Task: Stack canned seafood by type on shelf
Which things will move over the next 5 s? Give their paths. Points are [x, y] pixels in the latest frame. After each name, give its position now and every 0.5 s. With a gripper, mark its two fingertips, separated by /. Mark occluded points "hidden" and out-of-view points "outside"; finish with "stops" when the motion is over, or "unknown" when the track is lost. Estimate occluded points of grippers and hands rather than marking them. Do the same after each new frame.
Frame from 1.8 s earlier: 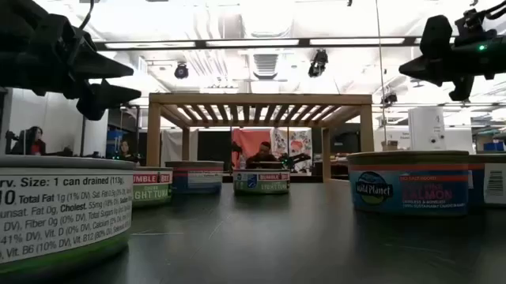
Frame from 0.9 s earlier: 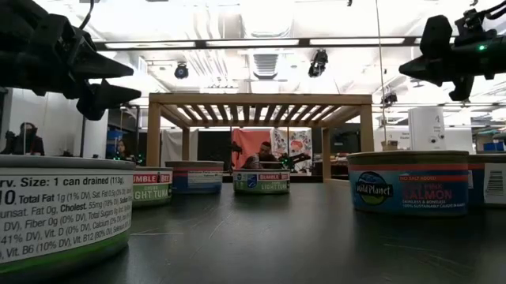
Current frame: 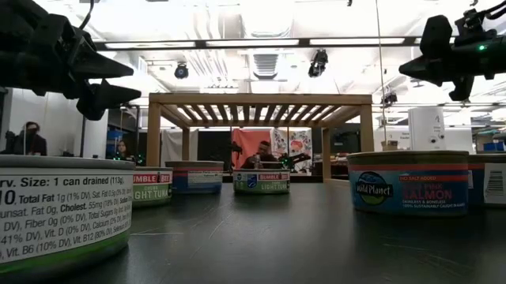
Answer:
left gripper: [133, 72]/[141, 94] [133, 72]/[141, 94] [133, 72]/[141, 94] [137, 54]/[141, 82] [149, 24]/[153, 42] [158, 0]/[164, 9] outside outside outside outside outside
right gripper: [399, 69]/[401, 72] [399, 69]/[401, 72] [399, 68]/[401, 71] [397, 62]/[398, 65] [399, 35]/[400, 39] [401, 12]/[402, 16] [407, 10]/[408, 14] [426, 55]/[424, 56] [445, 99]/[440, 99] outside outside

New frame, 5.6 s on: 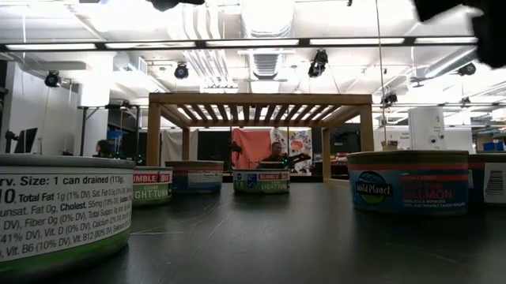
right gripper: outside [504, 154]/[504, 146] [504, 165]/[504, 157] [504, 164]/[504, 157] [495, 153]/[487, 149] [500, 159]/[496, 153] [504, 168]/[504, 160] [504, 174]/[504, 166] [504, 177]/[504, 169] [504, 180]/[504, 172] [504, 176]/[504, 169]

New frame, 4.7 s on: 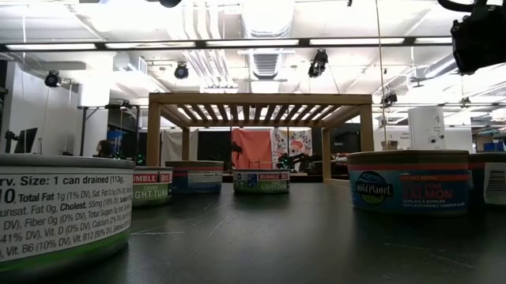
blue salmon can: [496, 181] [490, 166] [478, 159] [456, 161] [451, 161] [451, 161] [450, 161] [443, 107] [378, 78] [300, 57] [285, 55]
right gripper: [504, 181]/[504, 174] [504, 172]/[504, 166] [504, 166]/[504, 162] outside [482, 65]/[450, 81] [477, 104]/[443, 117] [479, 154]/[450, 153] [463, 99]/[441, 99] [392, 73]/[378, 70] [308, 58]/[302, 51] [295, 57]/[290, 49]

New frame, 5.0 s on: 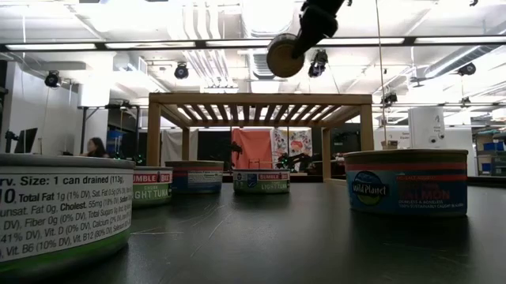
blue salmon can: [285, 55] [269, 62] [267, 70] [266, 77] [266, 79] stops
right gripper: [295, 57]/[290, 49] [277, 64]/[274, 55] [276, 74]/[273, 64] [276, 79]/[273, 68] [283, 61]/[277, 47] [290, 43]/[280, 26] [296, 21]/[284, 6] outside [349, 4]/[351, 6] stops

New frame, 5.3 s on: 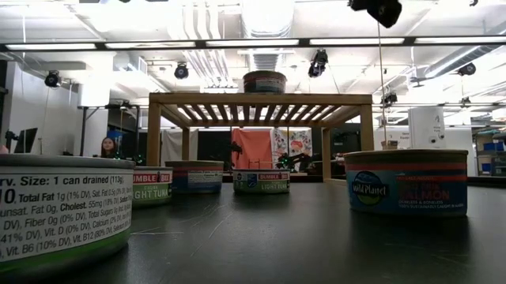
left gripper: outside outside outside [96, 140]/[119, 124] [186, 66]/[165, 107] [164, 155]/[156, 150] [107, 151]/[109, 147] [87, 142]/[91, 137] [93, 128]/[91, 124] [98, 114]/[92, 111] [97, 123]/[93, 121]
right gripper: [350, 7]/[353, 9] [338, 33]/[341, 35] [338, 33]/[341, 35] [338, 33]/[341, 35] [338, 33]/[341, 35] [337, 33]/[340, 35] [337, 33]/[340, 35] [324, 36]/[328, 39] [304, 42]/[307, 45] [283, 47]/[287, 51] [257, 67]/[260, 71]

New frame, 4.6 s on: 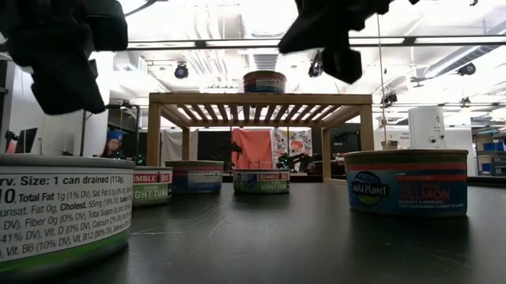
green tuna can: [130, 187] [130, 187] [130, 187] [130, 187] [130, 187] [130, 187] [128, 187] [122, 187] [120, 187] [107, 188] [104, 188]
left gripper: [100, 111]/[92, 109] [96, 126]/[93, 124] [92, 142]/[94, 139] [90, 157]/[96, 153] [94, 171]/[100, 164] [95, 174]/[101, 167] [90, 175]/[97, 168] [81, 173]/[88, 166] [80, 173]/[87, 167] [76, 172]/[81, 166] [61, 169]/[67, 163]
right gripper: [279, 48]/[283, 52] [251, 72]/[255, 76] [223, 96]/[227, 101] [200, 117]/[204, 121] [200, 124]/[205, 129] [200, 124]/[205, 130] [178, 124]/[195, 145] [155, 133]/[181, 162] [151, 135]/[182, 172] [151, 135]/[186, 177] [152, 135]/[187, 177]

